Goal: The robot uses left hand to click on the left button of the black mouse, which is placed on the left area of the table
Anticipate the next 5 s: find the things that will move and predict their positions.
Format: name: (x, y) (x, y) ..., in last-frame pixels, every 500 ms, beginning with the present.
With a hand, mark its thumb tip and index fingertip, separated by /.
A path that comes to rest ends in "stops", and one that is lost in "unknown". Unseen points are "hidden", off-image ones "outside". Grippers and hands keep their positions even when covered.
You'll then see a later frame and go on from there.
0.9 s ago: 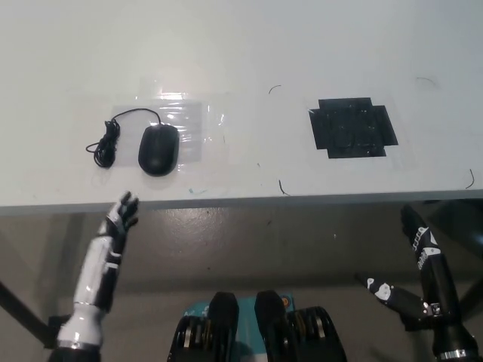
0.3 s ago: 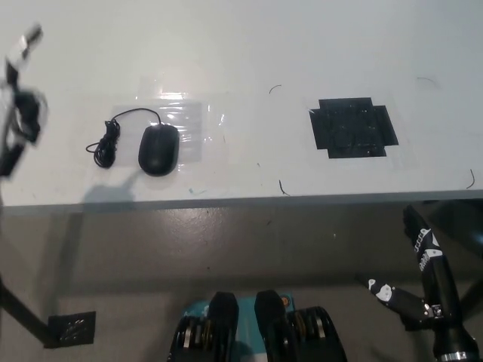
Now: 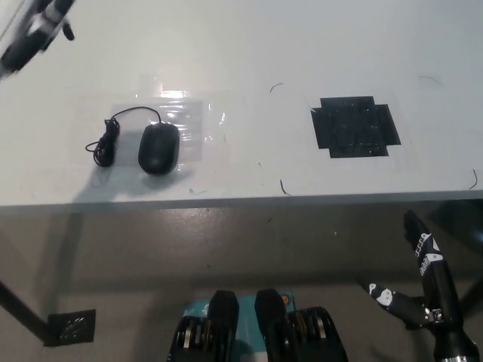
black wired mouse: (158, 149) (158, 149) (158, 149) (158, 149) (158, 149) (158, 149) (158, 149) (158, 149) (158, 149) (158, 154) (158, 167)
left robot hand: (73, 0)/(51, 0) (167, 13)/(132, 8) (154, 38)/(125, 39) (185, 60)/(156, 65) (188, 82)/(157, 89) (183, 100)/(150, 108) (189, 113)/(155, 120) (186, 123)/(152, 133) (185, 126)/(151, 140) (186, 123)/(152, 140) (193, 58)/(167, 69)
right robot hand: (358, 279)/(409, 212) (358, 284)/(410, 216) (363, 283)/(415, 215) (364, 283)/(417, 215) (365, 283)/(418, 215) (366, 283)/(420, 215) (367, 282)/(421, 215) (367, 282)/(421, 215) (367, 282)/(421, 213) (367, 281)/(421, 213) (367, 285)/(420, 217)

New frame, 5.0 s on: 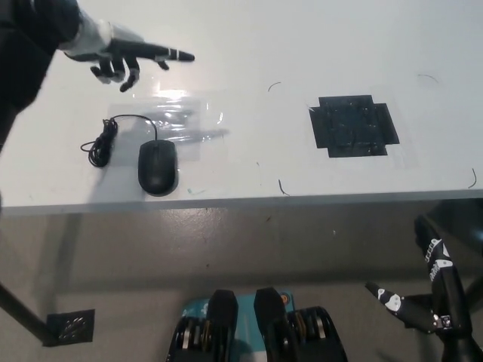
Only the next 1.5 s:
left robot hand: (193, 58)/(167, 69) (201, 141)/(172, 139) (210, 339)/(201, 353) (207, 339)/(212, 354)
right robot hand: (367, 285)/(420, 217) (367, 292)/(418, 226) (365, 302)/(416, 237) (362, 308)/(411, 243)

